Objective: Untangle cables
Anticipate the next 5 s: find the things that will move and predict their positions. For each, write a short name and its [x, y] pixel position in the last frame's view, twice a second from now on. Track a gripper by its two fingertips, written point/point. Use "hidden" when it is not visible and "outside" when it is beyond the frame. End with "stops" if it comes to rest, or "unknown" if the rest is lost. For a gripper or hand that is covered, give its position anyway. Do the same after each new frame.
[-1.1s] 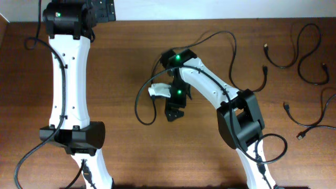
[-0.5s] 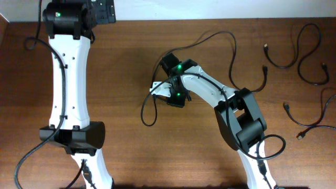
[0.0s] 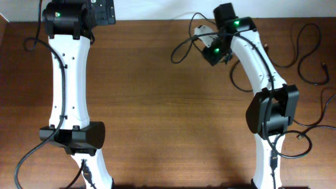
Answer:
long black cable: [228, 54] [237, 55] [235, 56] stops
robot's left gripper: [74, 13]/[106, 11] [74, 13]/[107, 11] [75, 20]/[107, 18] [75, 20]/[107, 18] [75, 20]/[107, 18] [74, 19]/[107, 18] [74, 20]/[107, 18] [74, 9]/[107, 7] [66, 58]/[101, 53] [102, 120]/[129, 122] [98, 113]/[126, 117]
robot's right gripper: [206, 57]/[206, 57] [234, 74]/[238, 72] [245, 40]/[272, 23] [246, 46]/[276, 32] [258, 63]/[293, 49] [240, 114]/[268, 105] [237, 118]/[264, 110] stops

